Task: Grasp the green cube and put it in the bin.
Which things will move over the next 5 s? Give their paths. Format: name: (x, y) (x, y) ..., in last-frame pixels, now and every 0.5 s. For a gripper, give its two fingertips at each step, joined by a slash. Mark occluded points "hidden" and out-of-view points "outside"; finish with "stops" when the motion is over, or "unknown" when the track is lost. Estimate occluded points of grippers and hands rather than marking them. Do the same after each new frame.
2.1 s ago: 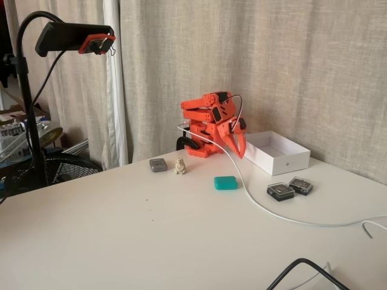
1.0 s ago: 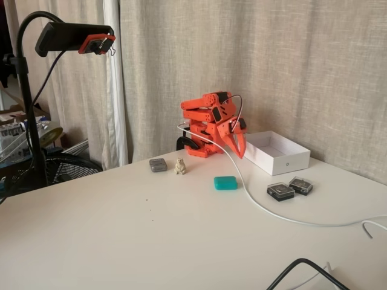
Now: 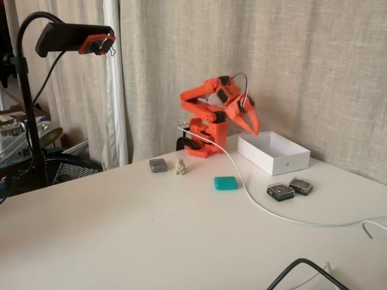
green rounded block: (226, 183) (226, 183) (226, 184) (225, 184) (225, 185) (226, 187) (238, 177) (267, 152) (279, 119) (278, 154) hidden
gripper: (257, 136)/(258, 136) (252, 137)/(270, 137) (229, 174)/(241, 187) (225, 178)/(237, 191) (222, 183)/(232, 196) (222, 186)/(229, 193) (228, 186)/(236, 192) (266, 157)/(277, 154) (274, 127)/(284, 120) (267, 137)/(282, 129) (276, 141)/(291, 131)

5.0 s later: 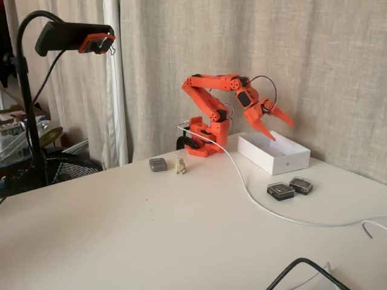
gripper: (276, 141)/(291, 131) (271, 134)/(280, 122) (252, 152)/(257, 148) (241, 157)/(241, 157) stops

